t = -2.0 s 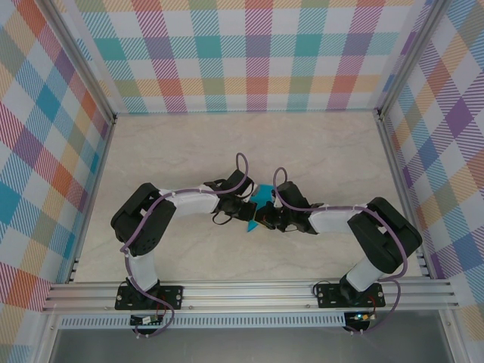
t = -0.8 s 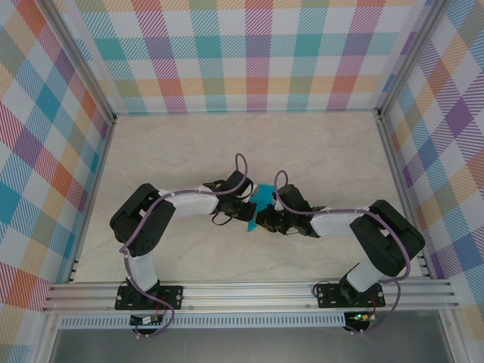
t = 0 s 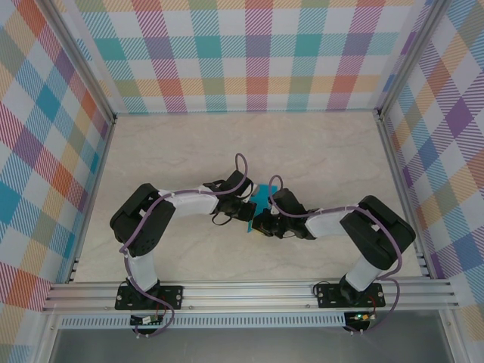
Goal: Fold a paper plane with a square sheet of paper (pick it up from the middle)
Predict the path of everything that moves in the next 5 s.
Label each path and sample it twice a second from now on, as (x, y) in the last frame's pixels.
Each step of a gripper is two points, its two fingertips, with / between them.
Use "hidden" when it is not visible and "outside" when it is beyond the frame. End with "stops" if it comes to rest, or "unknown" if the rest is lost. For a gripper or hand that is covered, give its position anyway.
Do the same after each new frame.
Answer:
robot's left gripper: (250, 215)/(250, 215) (250, 215)/(250, 215) (250, 215)/(250, 215) (250, 215)/(250, 215) (250, 215)/(250, 215) (250, 215)/(250, 215) (250, 215)/(250, 215) (250, 215)/(250, 215) (249, 215)/(251, 215) (239, 205)/(245, 206) (252, 210)/(252, 210)
robot's right gripper: (251, 227)/(252, 228) (248, 230)/(249, 231) (247, 228)/(248, 229) (250, 228)/(251, 229) (259, 213)/(260, 215) (259, 217)/(260, 218) (265, 211)/(267, 213) (270, 204)/(272, 205) (270, 207)/(271, 208) (269, 197)/(271, 199) (260, 211)/(262, 212)

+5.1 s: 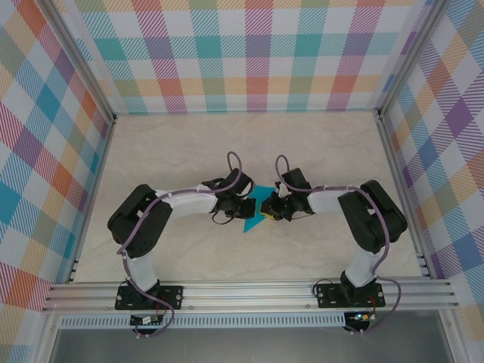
robot's left gripper: (251, 213)/(252, 213) (250, 214)/(250, 214) (250, 214)/(250, 214) (250, 214)/(250, 214) (250, 214)/(250, 214) (248, 212)/(249, 212) (248, 212)/(249, 212) (247, 211)/(248, 211) (243, 211)/(252, 212) (247, 221)/(258, 226) (248, 220)/(256, 225)
robot's right gripper: (260, 212)/(262, 213) (258, 206)/(260, 207) (258, 214)/(261, 216) (271, 206)/(277, 210) (270, 210)/(278, 216) (265, 209)/(273, 215) (261, 206)/(268, 211) (261, 207)/(266, 211) stops

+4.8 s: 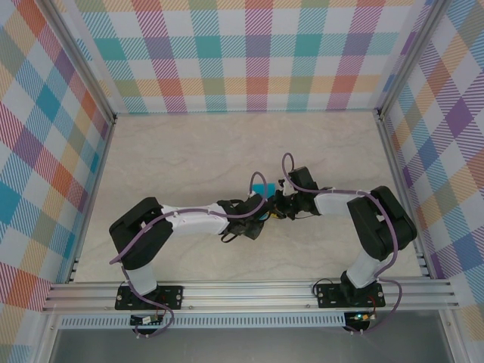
robot's left gripper: (246, 222)/(256, 227) (248, 220)/(254, 224) (249, 221)/(252, 223) (250, 221)/(250, 222) (247, 220)/(247, 220) stops
robot's right gripper: (262, 210)/(264, 211) (262, 209)/(264, 211) (261, 208)/(263, 210) (261, 207)/(264, 209) (266, 196)/(274, 200) (264, 205)/(268, 207) (252, 204)/(255, 206) (248, 201)/(251, 203) stops

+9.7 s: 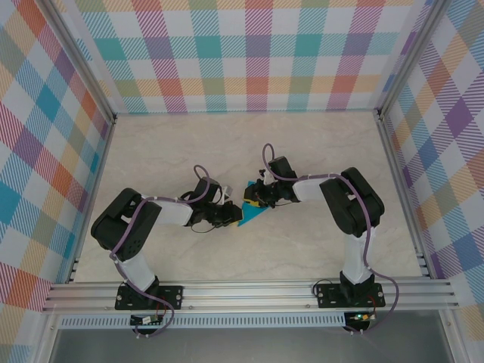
robot's left gripper: (241, 219)/(243, 218) (240, 221)/(241, 221) (239, 222)/(240, 222) (234, 226)/(237, 225) (240, 213)/(243, 212) (247, 217)/(249, 216) (242, 221)/(244, 221) (235, 228)/(238, 227) (241, 211)/(243, 210) (246, 213)/(246, 213) (245, 213)/(246, 213)

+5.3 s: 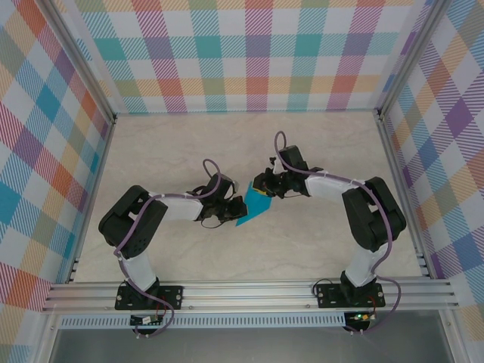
robot's right gripper: (252, 187)/(254, 189) (246, 202)/(248, 203) (248, 203)/(249, 204) (254, 197)/(256, 198) (254, 195)/(256, 196) (252, 192)/(255, 194) (261, 185)/(263, 187) (265, 180)/(267, 182) (254, 192)/(255, 193) (257, 196)/(258, 197) (264, 190)/(265, 191)

